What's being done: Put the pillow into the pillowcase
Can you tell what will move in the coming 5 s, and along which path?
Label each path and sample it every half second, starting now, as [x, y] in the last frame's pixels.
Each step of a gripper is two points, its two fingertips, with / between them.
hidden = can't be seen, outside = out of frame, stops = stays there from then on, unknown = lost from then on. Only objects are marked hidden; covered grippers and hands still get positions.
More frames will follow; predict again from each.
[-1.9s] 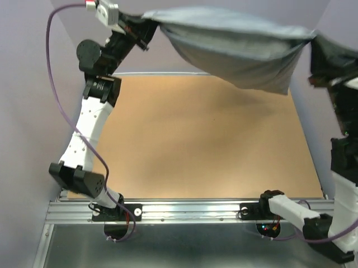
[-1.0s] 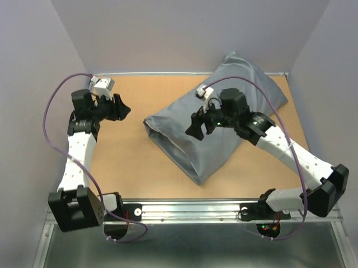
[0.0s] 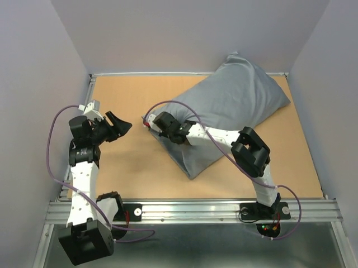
grey pillowcase: [219, 113] [217, 105] [217, 107] [218, 104] [219, 102] [222, 107] [222, 112] stops
white pillow: hidden [218, 104] [219, 106] [219, 103] [221, 101] [223, 105] [224, 110] stops
robot's left gripper: [122, 128]/[131, 124] [139, 132]/[146, 128] [158, 127]/[166, 123] [168, 125]/[177, 121] [174, 123]/[177, 122] [153, 122]/[153, 122] [155, 125]/[159, 125] [184, 126]/[188, 133] [180, 122]/[181, 129] [187, 122]/[184, 128] [189, 126]/[188, 129]
robot's right gripper: [178, 127]/[178, 127] [177, 107]/[177, 107] [172, 113]/[172, 113] [167, 105]/[167, 105] [171, 99]/[171, 99] [184, 110]/[184, 110] [186, 119]/[186, 119] [184, 117]/[184, 117] stops

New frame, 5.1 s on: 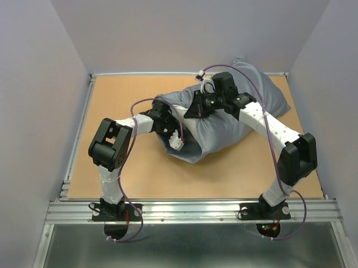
robot's left gripper: [183, 130]/[181, 132] [163, 147]/[161, 149] [171, 141]/[169, 144] [185, 134]/[184, 136] [182, 135]/[181, 136] [170, 146]/[170, 147] [173, 140]/[167, 147] [170, 126]/[168, 137] [162, 127]/[172, 131] [161, 137]/[173, 137] [160, 132]/[160, 132]
robot's right gripper: [184, 116]/[184, 116] [184, 126]/[184, 126] [183, 129]/[183, 129] [183, 126]/[183, 126] [182, 126]/[182, 126] [182, 126]/[182, 126] [182, 126]/[182, 126] [182, 125]/[182, 125] [181, 125]/[181, 125] [180, 124]/[180, 124] [183, 127]/[183, 127]

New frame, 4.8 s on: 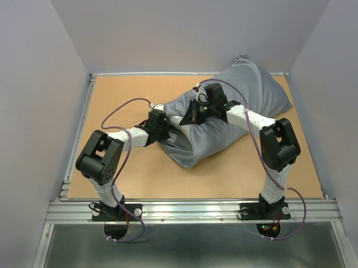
robot's left gripper: [165, 134]/[168, 134] [148, 114]/[148, 114] [162, 109]/[162, 109] [162, 112]/[162, 112] [164, 112]/[164, 112] [167, 120]/[167, 120] [173, 118]/[173, 118] [180, 117]/[180, 117] [178, 119]/[178, 119] [163, 124]/[169, 124] [153, 132]/[162, 131]
robot's right gripper: [180, 124]/[180, 124] [189, 129]/[189, 129] [180, 129]/[182, 129] [173, 116]/[183, 114] [173, 126]/[174, 125] [175, 114]/[176, 113] [192, 109]/[194, 108] [183, 142]/[195, 132] [190, 143]/[192, 142] [184, 136]/[184, 136] [180, 135]/[180, 135]

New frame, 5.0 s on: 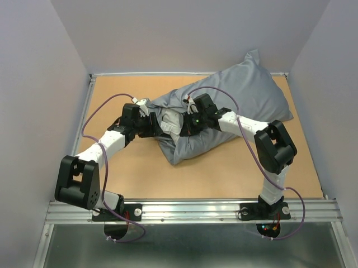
grey pillowcase: [223, 107] [223, 107] [223, 107] [223, 106] [223, 105] [222, 105] [223, 105] [221, 105] [221, 102] [216, 105] [216, 103]
white pillow: [224, 106] [223, 106] [223, 106] [223, 106] [223, 104] [223, 104] [223, 104] [222, 104] [222, 102] [217, 104] [216, 103]
robot's left gripper: [153, 132]/[163, 131] [148, 132]/[157, 129] [159, 140]/[168, 136] [165, 137]/[165, 137] [167, 139]/[167, 139] [170, 140]/[170, 140] [176, 135]/[176, 135] [178, 140]/[178, 140] [179, 145]/[179, 145] [172, 127]/[172, 127] [169, 129]/[169, 129]
robot's right gripper: [180, 135]/[180, 135] [179, 134]/[179, 134] [179, 133]/[179, 133] [179, 133]/[179, 133] [179, 126]/[179, 126] [177, 122]/[184, 123] [185, 143]/[199, 140] [186, 143]/[186, 143] [185, 111]/[185, 111] [177, 134]/[177, 134] [186, 130]/[186, 130]

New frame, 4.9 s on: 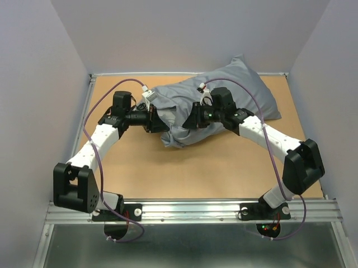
grey pillowcase: [216, 102] [214, 104] [213, 107] [213, 108] [213, 111] [213, 113] stops
white pillow: [216, 102] [215, 104] [214, 107] [213, 108] [213, 111] [213, 113] [213, 115] [212, 115] [212, 114] hidden hidden
robot's left gripper: [169, 128]/[170, 128] [167, 137]/[167, 137] [163, 142]/[163, 142] [165, 154]/[165, 154] [167, 148]/[167, 148] [167, 148]/[167, 148] [167, 151]/[167, 159] [170, 170]/[166, 178] [172, 170]/[172, 171] [190, 150]/[190, 150] [185, 159]/[185, 159]
robot's right gripper: [183, 126]/[184, 126] [184, 121]/[184, 121] [192, 123]/[192, 123] [198, 138]/[200, 137] [173, 125]/[178, 119] [175, 143]/[185, 134] [183, 154]/[183, 153] [181, 150]/[181, 150] [181, 150]/[181, 150] [175, 142]/[175, 142] [175, 145]/[181, 142]

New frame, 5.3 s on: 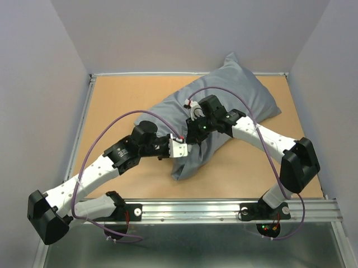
grey pillowcase: [211, 113] [211, 112] [214, 113] [216, 113] [217, 113] [218, 113] [219, 112] [219, 112] [218, 113] [214, 111] [210, 108]
white pillow: hidden [213, 112] [215, 113] [216, 113] [217, 113] [219, 112] [220, 111] hidden hidden hidden hidden
robot's left gripper: [181, 147]/[181, 147] [170, 145]/[173, 157] [162, 143]/[163, 156] [174, 136]/[171, 149] [185, 146]/[178, 161] [182, 131]/[182, 131] [183, 122]/[183, 122] [156, 116]/[165, 134] [148, 123]/[158, 137] [151, 91]/[151, 91] [109, 82]/[125, 88]
robot's right gripper: [186, 142]/[187, 142] [187, 127]/[187, 127] [190, 123]/[190, 123] [194, 122]/[194, 122] [194, 121]/[194, 121] [195, 121]/[195, 121] [196, 121]/[196, 121] [189, 120]/[189, 120] [187, 122]/[187, 122] [186, 124]/[186, 124] [174, 127]/[183, 123]

